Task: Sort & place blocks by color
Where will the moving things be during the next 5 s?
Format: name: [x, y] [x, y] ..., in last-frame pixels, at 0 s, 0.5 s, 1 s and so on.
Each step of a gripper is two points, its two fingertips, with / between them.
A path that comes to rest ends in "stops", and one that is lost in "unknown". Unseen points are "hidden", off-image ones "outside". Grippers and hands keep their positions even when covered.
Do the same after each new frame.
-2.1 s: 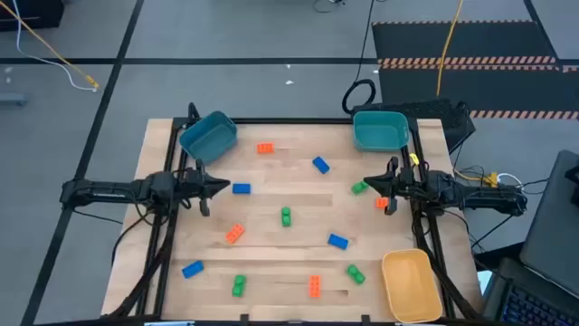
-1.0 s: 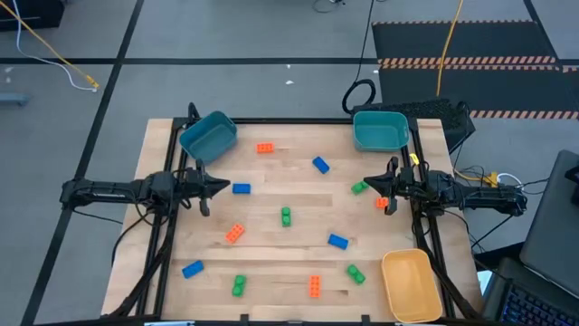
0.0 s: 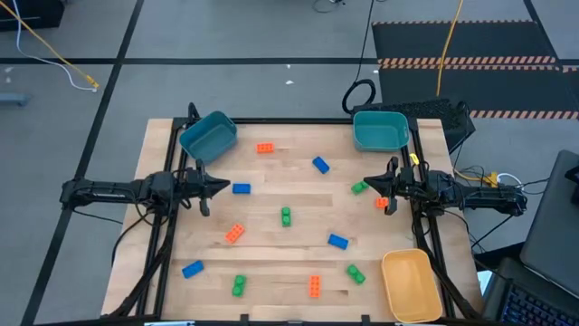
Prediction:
robot's left gripper: [231, 183]/[231, 184] [231, 183]/[231, 184] [231, 183]/[231, 184] [231, 183]/[231, 184] [231, 182]/[231, 183] [231, 182]/[231, 183] [230, 177]/[230, 182] [227, 169]/[230, 180] [240, 169]/[245, 179] [256, 169]/[260, 181] [255, 169]/[260, 181]
robot's right gripper: [363, 181]/[363, 181] [363, 181]/[363, 181] [363, 181]/[363, 181] [363, 181]/[363, 181] [364, 180]/[364, 180] [364, 179]/[364, 179] [363, 179]/[364, 175] [362, 173]/[366, 161] [347, 176]/[352, 165] [342, 190]/[344, 178] [333, 181]/[336, 168]

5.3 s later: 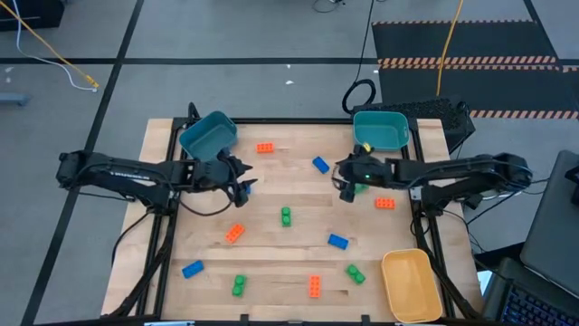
robot's left gripper: [253, 168]/[258, 180] [261, 144]/[269, 158] [270, 133]/[280, 147] [266, 135]/[276, 149] [267, 134]/[277, 148] [268, 134]/[278, 148] [269, 134]/[279, 148] [270, 132]/[280, 146] [271, 131]/[281, 146] [271, 129]/[281, 144] [271, 127]/[281, 141]
robot's right gripper: [330, 177]/[335, 163] [315, 166]/[323, 152] [315, 163]/[323, 149] [318, 165]/[327, 152] [317, 167]/[325, 154] [319, 169]/[328, 156] [318, 170]/[326, 158] [320, 174]/[329, 162] [315, 168]/[323, 156] [316, 163]/[325, 151] [315, 161]/[323, 148]

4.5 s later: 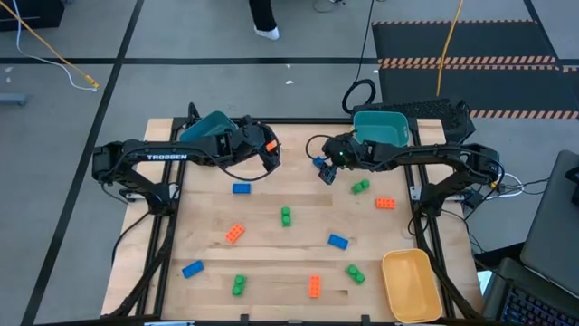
blue block: [320, 165] [320, 165] [320, 165] [319, 166] [326, 177] [348, 200] [370, 223] [392, 246] [404, 264] [406, 265] [403, 270]
robot's right gripper: [316, 163]/[325, 151] [315, 161]/[323, 148] [314, 170]/[322, 158] [316, 175]/[324, 165] [318, 173]/[322, 167] [334, 183]/[335, 175] [369, 222]/[367, 214] [402, 254]/[400, 246] [414, 270]/[413, 261] [416, 272]/[416, 259] [402, 254]/[402, 242]

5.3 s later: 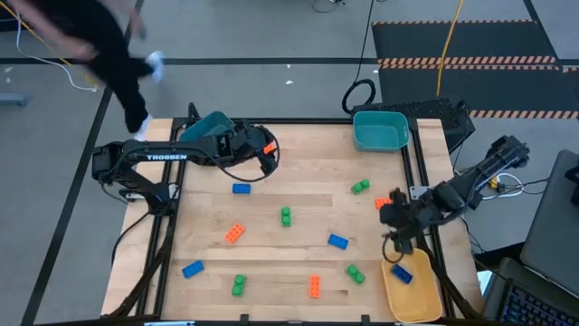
orange block: [269, 149] [267, 147] [267, 148] [267, 148] [267, 148] [267, 148] [265, 140] [257, 124] [239, 118] [223, 130] [212, 141]
robot's left gripper: [267, 133]/[276, 147] [265, 132]/[274, 144] [256, 135]/[265, 147] [258, 138]/[264, 151] [259, 141]/[264, 153] [258, 146]/[263, 157] [258, 147]/[261, 153] [242, 127]/[245, 133] [226, 116]/[231, 122] [215, 132]/[220, 137] [204, 139]/[215, 147]
robot's right gripper: [379, 231]/[378, 218] [358, 189]/[362, 176] [336, 170]/[341, 158] [337, 162]/[341, 150] [337, 162]/[341, 149] [337, 162]/[341, 149] [337, 162]/[341, 150] [338, 164]/[342, 151] [339, 161]/[344, 148] stops

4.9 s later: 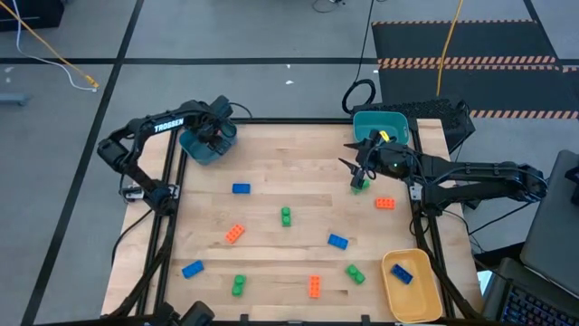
robot's left gripper: [205, 140]/[213, 146] [204, 138]/[217, 148] [218, 132]/[227, 142] [242, 173]/[243, 185] [237, 180]/[238, 193] [241, 179]/[242, 192] [256, 179]/[258, 192] [262, 189]/[263, 202] [266, 191]/[268, 204] [268, 191]/[269, 204] [292, 157]/[295, 172]
robot's right gripper: [339, 157]/[344, 145] [339, 157]/[344, 145] [342, 150]/[349, 138] [343, 152]/[349, 140] [343, 152]/[349, 140] [347, 165]/[352, 153] [360, 179]/[364, 167] [358, 189]/[361, 173] [358, 196]/[358, 180] [357, 188]/[358, 179] [348, 167]/[351, 161]

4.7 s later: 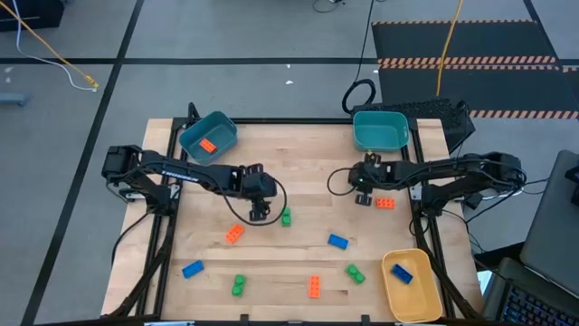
blue block: hidden [242, 188] [242, 188] [242, 188] [242, 188] [242, 188] [242, 188] [242, 188] [242, 188] [243, 189] [255, 179]
robot's left gripper: [270, 188]/[271, 201] [295, 137]/[300, 151] [283, 132]/[289, 144] [285, 135]/[290, 148] [283, 148]/[288, 161] [250, 170]/[254, 182] [236, 176]/[238, 189] [237, 181]/[239, 193] [238, 184]/[241, 195] [241, 189]/[243, 196] [252, 181]/[254, 187]
robot's right gripper: [354, 179]/[355, 173] [350, 149]/[353, 143] [376, 120]/[382, 116] [377, 120]/[388, 113] [356, 135]/[365, 126] [333, 156]/[337, 143] [334, 161]/[338, 148] stops

